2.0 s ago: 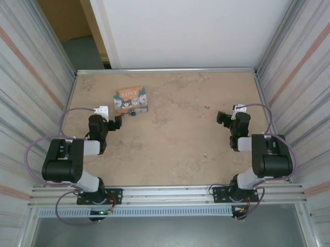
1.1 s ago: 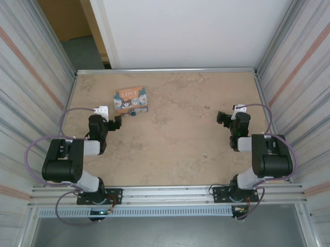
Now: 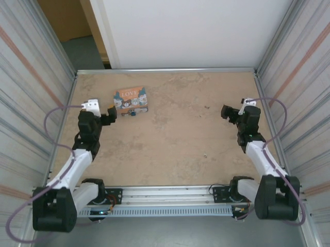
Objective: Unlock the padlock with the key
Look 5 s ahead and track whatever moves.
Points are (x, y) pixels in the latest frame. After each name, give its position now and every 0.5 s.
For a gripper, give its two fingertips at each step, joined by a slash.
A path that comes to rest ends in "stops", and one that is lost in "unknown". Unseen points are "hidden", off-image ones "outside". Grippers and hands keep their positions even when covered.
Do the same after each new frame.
orange LOVE tin box: (130, 101) (130, 101) (130, 101) (130, 101) (130, 101) (130, 101) (130, 101) (137, 102) (150, 108) (161, 117) (164, 120)
small teal padlock: (133, 113) (133, 113) (133, 113) (133, 113) (133, 113) (133, 113) (133, 113) (137, 115) (148, 121) (157, 129) (159, 132)
robot's left gripper: (92, 108)/(111, 106) (96, 123)/(112, 116) (110, 135)/(122, 127) (110, 137)/(121, 127) (103, 117)/(114, 106) (105, 100)/(114, 91) (113, 97)/(119, 90) (121, 96)/(125, 93) (136, 98)/(141, 97) (150, 107)/(155, 107) (149, 106)/(157, 105)
robot's right gripper: (227, 107)/(245, 111) (223, 118)/(239, 125) (215, 133)/(231, 139) (209, 136)/(226, 142) (210, 136)/(227, 141) (211, 136)/(228, 141) (210, 136)/(227, 141) (210, 135)/(227, 141) (210, 135)/(227, 141) (210, 136)/(227, 142) (208, 141)/(221, 144)

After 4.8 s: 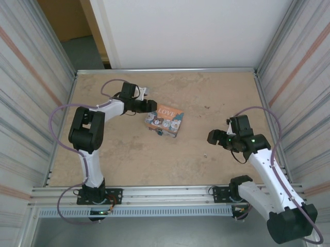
robot's left gripper: (151, 109)/(158, 108) (140, 99)/(149, 98) (130, 125)/(139, 124) (125, 134)/(135, 132) (125, 135)/(135, 133) (125, 136)/(135, 133) (125, 136)/(135, 133) (130, 135)/(138, 132) (152, 139)/(157, 132) (172, 141)/(173, 132) (178, 137)/(178, 127)
robot's right gripper: (211, 138)/(226, 143) (204, 148)/(215, 150) (202, 152)/(208, 153) (203, 153)/(207, 153) (204, 154)/(207, 154) (204, 154)/(207, 154) (206, 155)/(206, 155) (200, 145)/(200, 145) (193, 138)/(193, 138) (185, 134)/(185, 134) (179, 134)/(179, 134)

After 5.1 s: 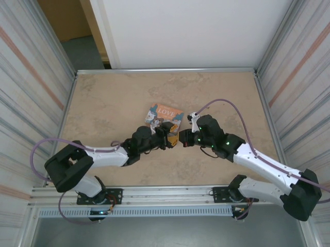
robot's left gripper: (179, 136)/(178, 127) (179, 137)/(178, 128) (179, 132)/(178, 129) (178, 130)/(178, 130) (176, 129)/(176, 129) (154, 119)/(154, 119) (161, 120)/(161, 120) (163, 119)/(163, 119) stops
robot's right gripper: (178, 135)/(178, 135) (175, 131)/(175, 131) (176, 130)/(176, 130) (178, 130)/(178, 130) (180, 129)/(182, 129) (182, 127)/(188, 126) (166, 133)/(169, 131) (161, 133)/(163, 131) (161, 131)/(162, 129) stops

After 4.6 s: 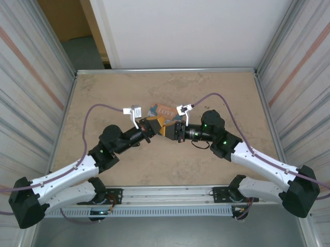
robot's left gripper: (164, 119)/(164, 119) (163, 117)/(163, 117) (159, 116)/(162, 118) (137, 127)/(147, 129) (132, 140)/(145, 142) (127, 142)/(139, 141) (130, 141)/(140, 141) (135, 140)/(143, 139) (151, 135)/(158, 136) (157, 133)/(162, 133) (159, 132)/(164, 132)
robot's right gripper: (160, 129)/(161, 128) (160, 129)/(160, 129) (163, 129)/(163, 129) (174, 131)/(174, 131) (171, 128)/(171, 128) (165, 121)/(165, 121) stops

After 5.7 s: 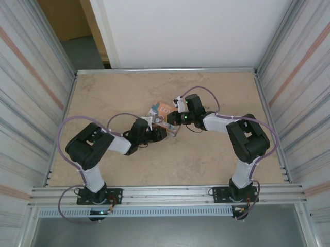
robot's right gripper: (165, 120)/(165, 120) (165, 119)/(165, 119) (165, 120)/(165, 120) (164, 120)/(164, 120) (165, 123)/(165, 123) (174, 134)/(174, 134) (174, 146)/(174, 146) (174, 144)/(174, 144) (174, 143)/(174, 143) (174, 141)/(174, 141) (174, 141)/(174, 141)

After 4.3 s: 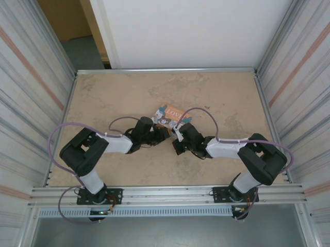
robot's right gripper: (174, 143)/(174, 143) (173, 141)/(173, 141) (174, 140)/(174, 140) (175, 139)/(175, 139) (174, 139)/(174, 139) (174, 137)/(174, 137) (174, 137)/(174, 137) stops

